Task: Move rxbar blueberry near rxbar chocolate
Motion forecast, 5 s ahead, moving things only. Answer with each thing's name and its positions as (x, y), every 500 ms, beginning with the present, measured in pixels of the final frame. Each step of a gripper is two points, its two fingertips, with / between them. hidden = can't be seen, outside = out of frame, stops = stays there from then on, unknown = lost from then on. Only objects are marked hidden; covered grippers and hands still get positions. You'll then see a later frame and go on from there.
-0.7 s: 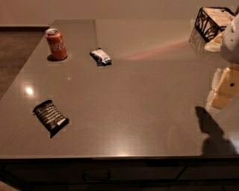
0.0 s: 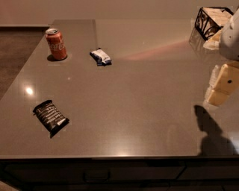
blue and white snack bar: (101, 57) (101, 57) (101, 57) (101, 57) (101, 57) (101, 57) (101, 57) (100, 57) (100, 58) (96, 61) (89, 69)
robot gripper: (208, 107)/(204, 46) (173, 88)/(180, 39) (143, 78)/(159, 39) (116, 72)/(141, 42) (90, 66)/(122, 46) (86, 64)/(117, 49) (87, 65)/(113, 52) (90, 62)/(109, 53) (93, 60)/(105, 55) (89, 65)/(100, 58) (83, 74)/(91, 65)

